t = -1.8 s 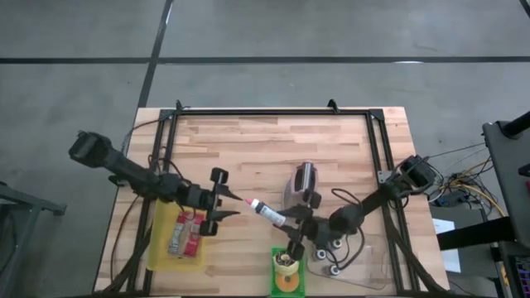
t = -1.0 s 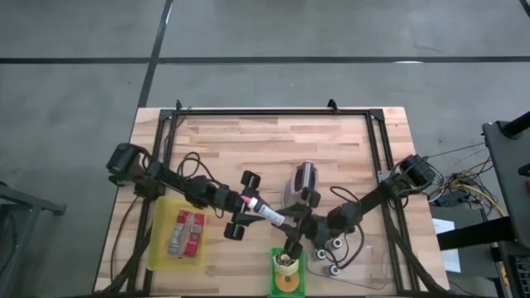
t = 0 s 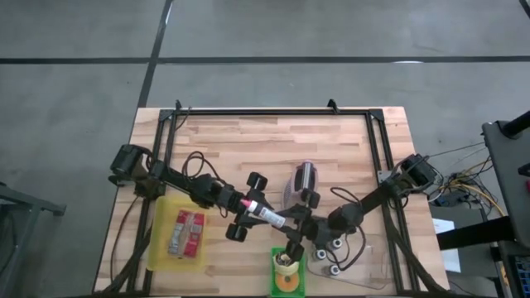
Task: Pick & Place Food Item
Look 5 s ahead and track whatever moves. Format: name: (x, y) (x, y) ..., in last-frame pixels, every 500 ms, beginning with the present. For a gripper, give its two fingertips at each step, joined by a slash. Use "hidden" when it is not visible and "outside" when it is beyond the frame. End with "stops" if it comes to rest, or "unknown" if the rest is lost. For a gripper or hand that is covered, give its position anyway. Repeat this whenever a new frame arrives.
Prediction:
white bottle with pink tip: (265, 214) (263, 212) (261, 211) (261, 211) (260, 212) (256, 213) (250, 211) stops
robot's left gripper: (270, 215)/(265, 228) (268, 214)/(264, 223) (271, 215)/(263, 233) (271, 213)/(265, 230) (272, 217)/(270, 224) (274, 216)/(271, 223) (262, 210)/(259, 216) (256, 212)/(254, 217) (258, 213)/(256, 219) stops
robot's right gripper: (270, 219)/(273, 211) (266, 216)/(269, 208) (267, 213)/(270, 206) (268, 213)/(271, 206) (268, 215)/(271, 208) (269, 216)/(273, 207) (276, 220)/(282, 209) (270, 228)/(270, 216) (261, 220)/(262, 206) (255, 219)/(256, 205) (252, 219)/(252, 206)

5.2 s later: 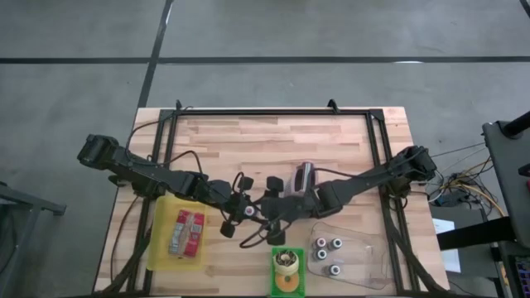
white bottle with pink tip: (249, 211) (249, 211) (249, 212) (249, 213) (249, 214) (249, 214) (249, 213) (254, 216) (266, 222) (289, 225) (312, 227)
robot's left gripper: (261, 212)/(259, 218) (261, 212)/(259, 218) (261, 212)/(259, 218) (261, 213)/(259, 219) (261, 214)/(259, 219) (261, 214)/(259, 219) (260, 213)/(256, 221) (258, 212)/(248, 233) (255, 210)/(244, 232) stops
robot's right gripper: (251, 219)/(251, 205) (250, 216)/(251, 203) (249, 216)/(250, 204) (248, 216)/(248, 210) (248, 216)/(248, 210) (247, 216)/(248, 210) (247, 216)/(247, 210) (247, 216)/(247, 210) (256, 223)/(256, 217) (285, 227)/(286, 221) (308, 229)/(310, 224)

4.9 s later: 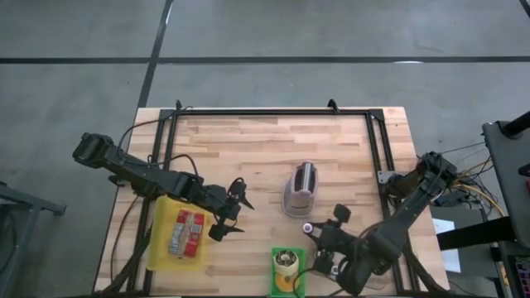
white bottle with pink tip: (309, 228) (324, 224) (327, 225) (327, 227) (327, 229) (326, 231) (325, 229) (323, 227) (322, 229) stops
robot's right gripper: (304, 229)/(306, 224) (320, 226)/(323, 221) (324, 227)/(327, 223) (324, 230)/(327, 225) (324, 231)/(326, 227) (324, 234)/(327, 229) (324, 231)/(326, 227) (320, 229)/(322, 225) (320, 229)/(322, 225) (317, 238)/(323, 226) (316, 234)/(322, 223)

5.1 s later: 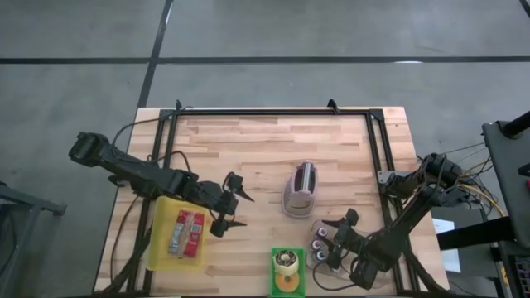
robot's left gripper: (254, 202)/(246, 224) (249, 194)/(242, 218) (232, 185)/(225, 210) (216, 192)/(205, 216) (203, 193)/(189, 216) (206, 195)/(193, 218) (209, 195)/(197, 218) (210, 196)/(199, 218) (210, 201)/(198, 223) (214, 191)/(204, 213) (216, 168)/(212, 190)
robot's right gripper: (316, 233)/(322, 222) (317, 233)/(322, 221) (316, 230)/(322, 216) (305, 227)/(309, 213) (322, 236)/(319, 220) (343, 233)/(336, 219) (357, 234)/(348, 221) (359, 235)/(349, 223) (361, 239)/(351, 227) (348, 226)/(341, 213) (333, 196)/(329, 183)

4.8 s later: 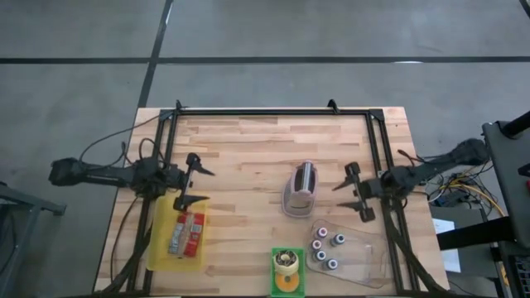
robot's left gripper: (215, 177)/(209, 200) (215, 161)/(213, 183) (207, 166)/(203, 188) (209, 166)/(207, 187) stops
robot's right gripper: (336, 206)/(332, 192) (330, 186)/(328, 173) (331, 186)/(329, 173) (330, 182)/(329, 169) (327, 186)/(326, 174) stops

